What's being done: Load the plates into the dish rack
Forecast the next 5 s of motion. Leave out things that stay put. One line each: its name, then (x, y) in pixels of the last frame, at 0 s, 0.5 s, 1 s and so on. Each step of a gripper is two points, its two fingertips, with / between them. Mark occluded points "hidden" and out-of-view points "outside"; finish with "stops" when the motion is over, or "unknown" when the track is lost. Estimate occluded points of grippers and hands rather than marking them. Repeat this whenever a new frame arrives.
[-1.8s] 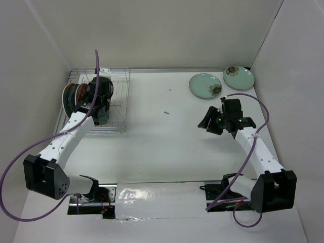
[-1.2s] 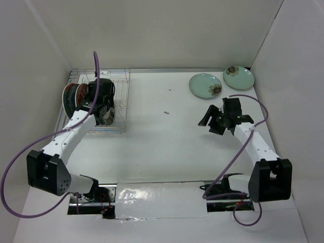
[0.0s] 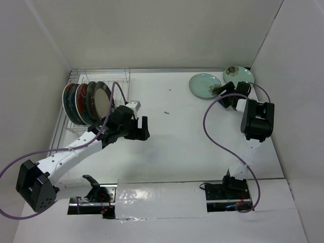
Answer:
green plate with flower: (205, 86) (203, 84) (195, 102) (189, 115) (187, 113) (182, 113) (155, 100) (126, 96) (106, 99) (109, 104) (110, 105)
robot's left gripper: (133, 132)/(149, 134) (135, 133)/(150, 135) (143, 133)/(157, 134) (149, 124)/(161, 123) (162, 114)/(171, 111) (170, 113)/(172, 113) (149, 105)/(151, 104) (104, 84)/(107, 84) (98, 97)/(101, 97) (104, 103)/(108, 103) (101, 100)/(118, 99)
robot's right gripper: (213, 92)/(218, 101) (214, 92)/(214, 92) (207, 110)/(207, 110) (206, 114)/(206, 114) (203, 115)/(203, 115) (199, 113)/(199, 113) (195, 102)/(204, 106) (197, 106)/(206, 110) (197, 106)/(206, 111) (198, 104)/(207, 111) (211, 100)/(219, 110)

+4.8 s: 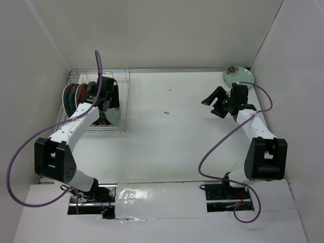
green plate with flower: (238, 78) (238, 78) (238, 78) (238, 78) (232, 81) (210, 94) (187, 99) (175, 102) (165, 100) (134, 90) (115, 91)
robot's left gripper: (101, 103)/(114, 102) (116, 95)/(133, 96) (135, 107)/(150, 109) (138, 118)/(152, 119) (138, 119)/(152, 119) (141, 115)/(153, 115) (152, 113)/(161, 111) (159, 107)/(165, 104) (161, 106)/(162, 105) (120, 86)/(123, 86) (104, 91)/(108, 91)
robot's right gripper: (203, 102)/(211, 111) (223, 96)/(229, 108) (232, 92)/(234, 105) (235, 80)/(234, 90) (232, 90)/(232, 90) (215, 104)/(215, 104) (200, 106)/(200, 106) (191, 109)/(191, 109) (185, 108)/(190, 112) (190, 99)/(200, 104) (189, 102)/(199, 107)

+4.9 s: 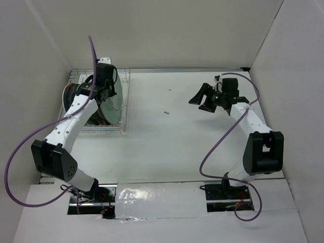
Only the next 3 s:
green plate with flower: (115, 90) (112, 96) (114, 104) stops
robot's left gripper: (105, 90)/(109, 90) (103, 96)/(106, 96) (105, 101)/(113, 101) (100, 93)/(118, 92) (94, 106)/(113, 105) (92, 136)/(109, 133) (92, 137)/(108, 134)
robot's right gripper: (189, 102)/(199, 107) (189, 102)/(198, 108) (189, 103)/(198, 109) (192, 104)/(202, 109) (200, 105)/(214, 109) (204, 122)/(219, 125) (203, 124)/(219, 127)

